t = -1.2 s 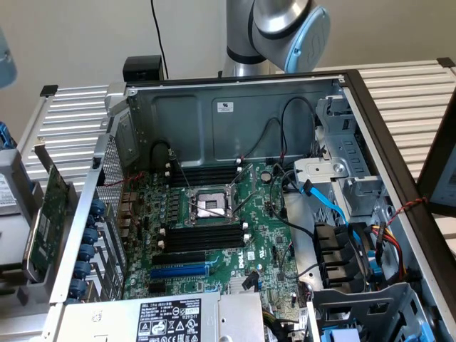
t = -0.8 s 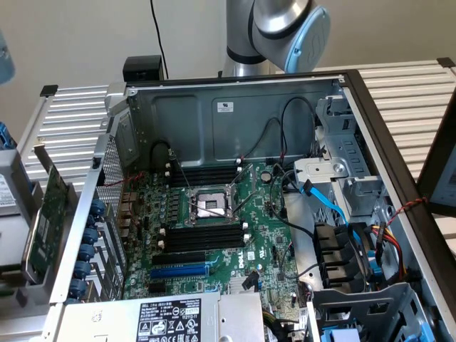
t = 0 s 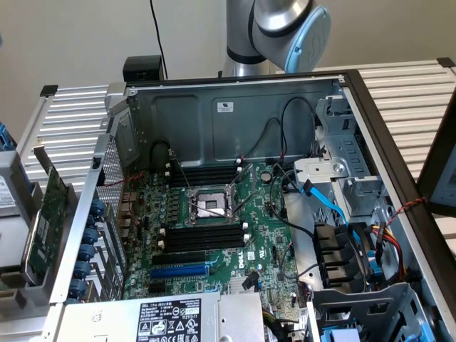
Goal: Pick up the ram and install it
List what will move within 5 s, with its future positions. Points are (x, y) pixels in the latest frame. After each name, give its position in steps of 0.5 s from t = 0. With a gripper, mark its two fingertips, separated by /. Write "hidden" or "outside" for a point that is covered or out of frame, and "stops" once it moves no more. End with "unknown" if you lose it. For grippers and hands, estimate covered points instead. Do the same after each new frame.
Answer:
green RAM stick: hidden hidden hidden hidden hidden hidden hidden hidden (0, 204) (0, 196) (0, 187)

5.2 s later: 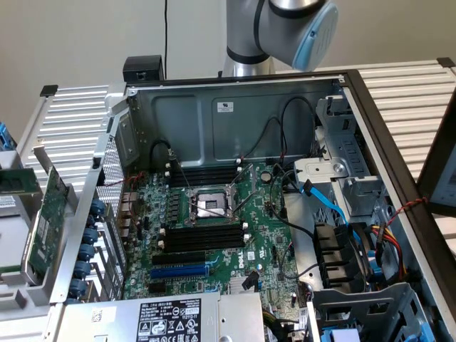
green RAM stick: (0, 184) (7, 179) (14, 174) (20, 169) (29, 164) (47, 161) (65, 157) (85, 155) (102, 151) (119, 147) (134, 141)
black robot gripper: outside outside outside outside (45, 169)/(48, 164) (63, 165)/(65, 160) (80, 162)/(82, 157) (98, 158)/(100, 153) (117, 155)/(118, 150) (134, 151)/(136, 146) (150, 145)/(151, 140)

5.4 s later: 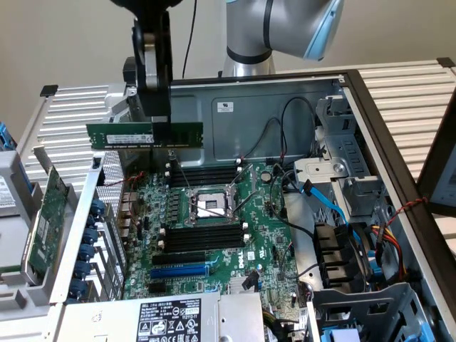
green RAM stick: (145, 136) (156, 128) (167, 119) (177, 110) (186, 103) (194, 97) (196, 96) (197, 95) (199, 94) (199, 96) (199, 99)
black robot gripper: (162, 140)/(162, 135) (172, 132)/(173, 127) (182, 123)/(183, 118) (192, 113)/(192, 108) (201, 105)/(201, 101) (208, 100)/(208, 95) (209, 99)/(209, 94) (211, 98)/(211, 94) (212, 97)/(212, 93) (213, 99)/(213, 95) (213, 102)/(213, 97)

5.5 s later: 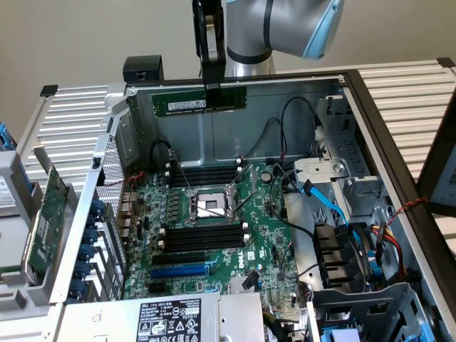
green RAM stick: (199, 101) (200, 106) (200, 110) (200, 115) (201, 121) (201, 128) (202, 134) (202, 143) (203, 153) (203, 163) (204, 173)
black robot gripper: (213, 104)/(213, 100) (213, 108)/(213, 104) (213, 113)/(213, 109) (213, 118)/(213, 114) (214, 124)/(214, 120) (214, 131)/(214, 126) (214, 137)/(214, 133) (215, 146)/(215, 142) (215, 156)/(215, 152) (215, 167)/(215, 162) (216, 177)/(216, 172)

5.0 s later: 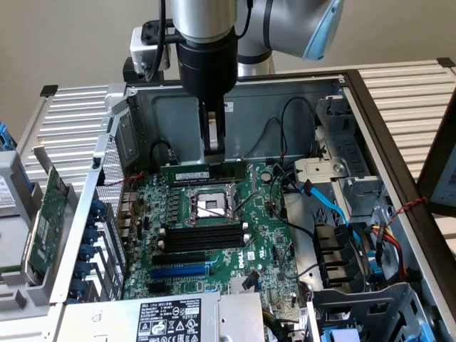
green RAM stick: (204, 173) (204, 179) (205, 184) (205, 188) (205, 192) (205, 196) (205, 198) (205, 199) (205, 201) (204, 204) (204, 207)
black robot gripper: (216, 177)/(216, 172) (216, 183)/(216, 178) (217, 188)/(217, 183) (217, 192)/(217, 188) (217, 196)/(217, 191) (217, 199)/(217, 195) (217, 201)/(217, 197) (217, 203)/(217, 198) (216, 204)/(216, 200) (216, 207)/(216, 203) (216, 211)/(216, 207)

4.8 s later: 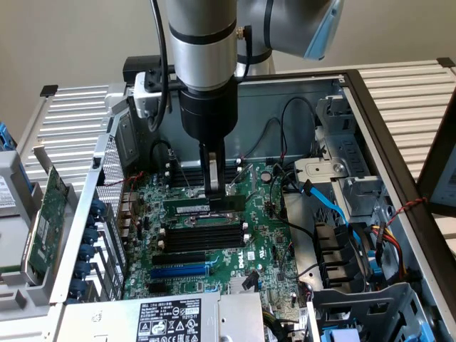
green RAM stick: (204, 206) (204, 209) (204, 213) (204, 215) (204, 218) (204, 220) (204, 222) (204, 225) stops
black robot gripper: (216, 209)/(216, 205) (216, 213)/(216, 209) (216, 216)/(216, 212) (215, 219)/(215, 215) (215, 221)/(215, 216) (214, 223)/(214, 218) (214, 225)/(214, 221) (214, 227)/(214, 223) stops

